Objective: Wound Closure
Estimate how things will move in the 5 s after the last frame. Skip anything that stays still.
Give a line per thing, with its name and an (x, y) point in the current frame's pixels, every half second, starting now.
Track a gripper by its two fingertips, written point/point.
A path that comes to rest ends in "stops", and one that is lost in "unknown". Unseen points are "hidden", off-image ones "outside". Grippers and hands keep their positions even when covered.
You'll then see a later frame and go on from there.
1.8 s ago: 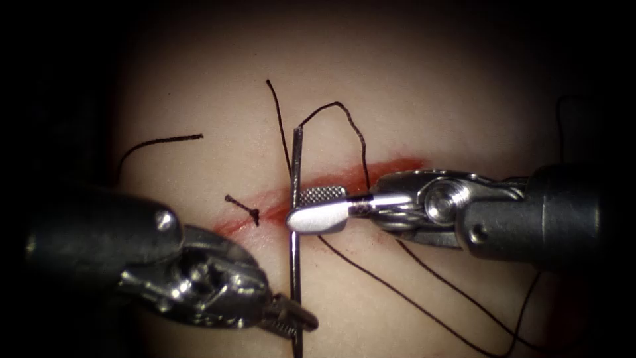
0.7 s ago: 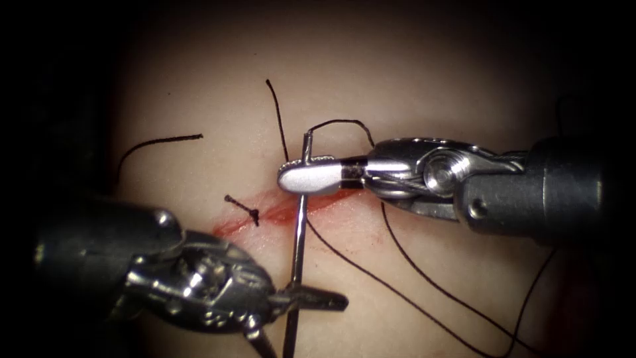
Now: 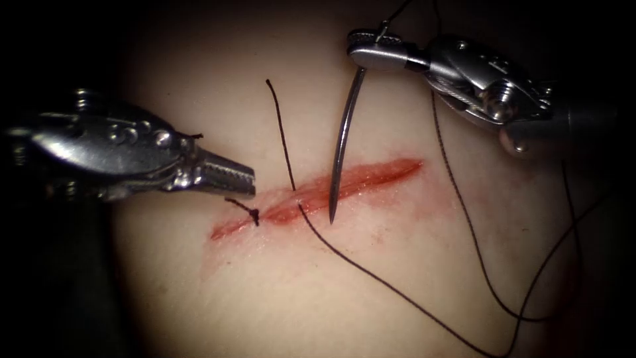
curved metal suture needle: (346, 121) (341, 93) (333, 102) (328, 106) (329, 104) (325, 105) (319, 123) (308, 117) (300, 114) (296, 116) (292, 117)
black suture thread: (461, 205) (465, 199) (464, 199) (464, 199) (464, 199) (463, 199) (453, 200) (445, 199) (438, 198) (434, 196) (429, 194)
left gripper: (253, 174)/(254, 190) (278, 200)/(279, 210) (292, 203)/(292, 212) (297, 204)/(297, 212) (289, 201)/(288, 209) (298, 224)/(295, 232) (298, 229)/(294, 234) (297, 223)/(293, 227) (294, 219)/(290, 224) (290, 219)/(286, 224) (286, 220)/(282, 224)
right gripper: (349, 53)/(348, 39) (351, 29)/(352, 12) (345, 34)/(346, 13) (341, 36)/(343, 13) (340, 35)/(343, 12) (334, 34)/(336, 11) (313, 65)/(306, 41) (302, 58)/(296, 35) (294, 56)/(287, 33) (289, 60)/(283, 38) (283, 65)/(278, 44)

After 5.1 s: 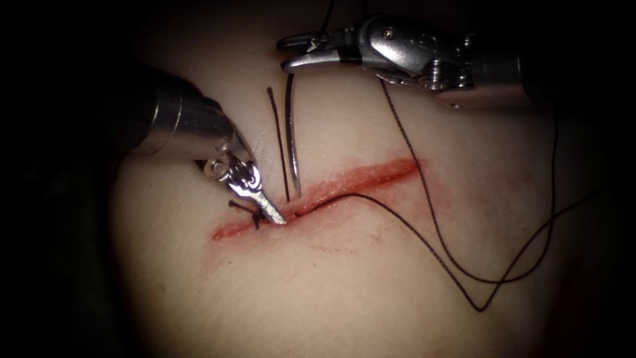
curved metal suture needle: (291, 117) (287, 139) (284, 153) (287, 145) (289, 139) (289, 137) (283, 133) stops
right gripper: (282, 66)/(277, 45) (277, 87)/(272, 67) (271, 110)/(267, 91) (272, 97)/(268, 78) (272, 85)/(269, 68) (264, 87)/(263, 73) (257, 80)/(257, 66) (255, 76)/(254, 62) (252, 73)/(251, 61) (252, 73)/(251, 61) (257, 75)/(256, 64)

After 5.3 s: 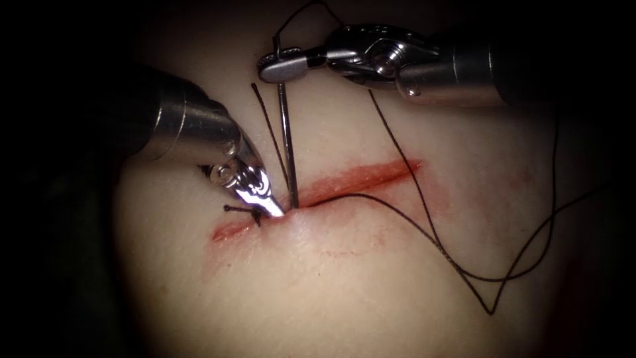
curved metal suture needle: (286, 127) (290, 130) (293, 134) (295, 136) (297, 141) (298, 146) (302, 149) (304, 152) (300, 154) stops
black suture thread: (420, 193) (421, 196) (421, 198) (421, 200) (421, 203) (420, 206) (421, 208) (422, 209) stops
left gripper: (286, 215)/(281, 219) (288, 216)/(283, 220) (289, 218)/(284, 221) (290, 218)/(285, 222) (293, 219)/(287, 223) (296, 220)/(290, 224) (297, 221)/(291, 226) stops
right gripper: (259, 75)/(259, 64) (264, 80)/(264, 70) (268, 85)/(268, 76) (272, 88)/(273, 81) (274, 95)/(275, 93) (276, 102)/(277, 104) (281, 105)/(282, 109) (284, 108)/(285, 112) (279, 109)/(280, 114) (273, 109)/(274, 114) (273, 107)/(274, 112)

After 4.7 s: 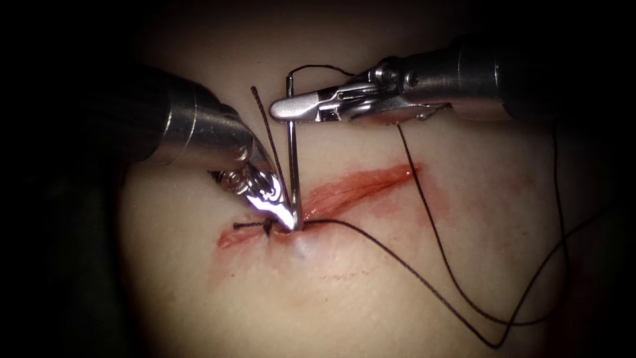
curved metal suture needle: (293, 155) (296, 152) (290, 145) (289, 137) (287, 133) (284, 131) (285, 132) (285, 134) (286, 133) stops
black suture thread: (427, 212) (426, 210) (427, 207) (426, 204) (422, 202) (418, 200) stops
left gripper: (297, 227)/(291, 232) (295, 225)/(290, 230) (293, 222)/(287, 227) (290, 217)/(284, 222) (288, 217)/(282, 221) (287, 219)/(281, 223) (284, 223)/(278, 228) (282, 228)/(275, 233) (283, 229)/(276, 234) stops
right gripper: (270, 109)/(271, 114) (274, 105)/(275, 110) (269, 95)/(270, 99) (269, 85)/(270, 88) (268, 80)/(268, 81) (264, 78)/(264, 76) (265, 81)/(264, 76) (265, 83)/(264, 76) (266, 82)/(265, 73) (266, 79)/(265, 70) (266, 77)/(265, 66)

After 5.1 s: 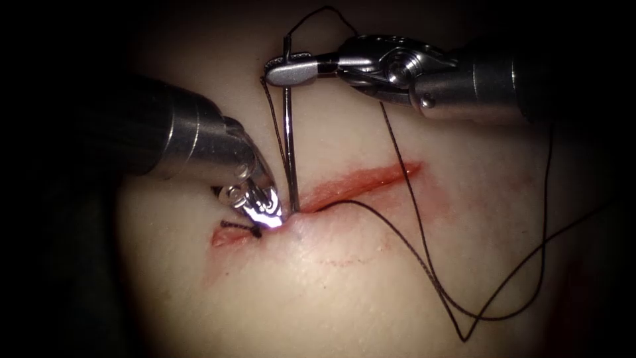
curved metal suture needle: (288, 129) (292, 130) (306, 141) (312, 152) (314, 162) (315, 170) (314, 172) (315, 174) (313, 176) (310, 178) (306, 181)
black suture thread: (416, 199) (419, 202) (419, 208) (421, 212) (421, 216) (421, 219) (421, 219) (422, 219) (422, 221) (417, 225) (413, 228)
left gripper: (287, 230)/(280, 235) (290, 226)/(283, 231) (292, 229)/(285, 234) (293, 231)/(286, 236) (294, 234)/(287, 239) (295, 236)/(288, 241) stops
right gripper: (266, 77)/(265, 66) (271, 77)/(270, 69) (286, 97)/(286, 98) (292, 110)/(293, 114) (294, 123)/(296, 130) (295, 135)/(297, 144) (294, 139)/(297, 150) (295, 141)/(297, 152) (293, 142)/(296, 154) (290, 143)/(293, 156) (287, 145)/(290, 158)

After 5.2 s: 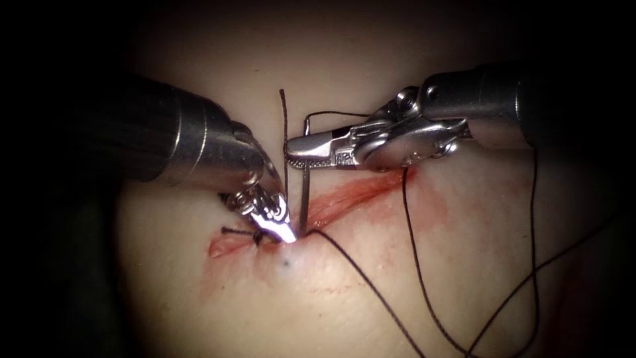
curved metal suture needle: (305, 182) (295, 192) (280, 203) (281, 197) (282, 189) (283, 185) (283, 185) (282, 187) (281, 189) (267, 188) (255, 187)
black suture thread: (411, 230) (407, 238) (399, 249) (396, 245) (386, 241) (380, 240) (379, 240) (379, 240) (377, 240) (343, 203) (316, 173)
left gripper: (297, 240)/(290, 245) (290, 233)/(283, 238) (276, 218)/(268, 224) (275, 206)/(266, 218) (278, 192)/(267, 219) (286, 222)/(272, 264) (267, 231)/(251, 287) (281, 194)/(268, 274) (312, 198)/(304, 260) (292, 167)/(287, 200) (275, 142)/(273, 153)
right gripper: (285, 146)/(288, 159) (272, 163)/(275, 177) (255, 186)/(258, 201) (256, 178)/(258, 192) (258, 169)/(261, 184) (260, 166)/(262, 180) (260, 166)/(262, 180) (259, 167)/(261, 181) (256, 170)/(258, 184) (284, 128)/(290, 106) (306, 93)/(316, 44)

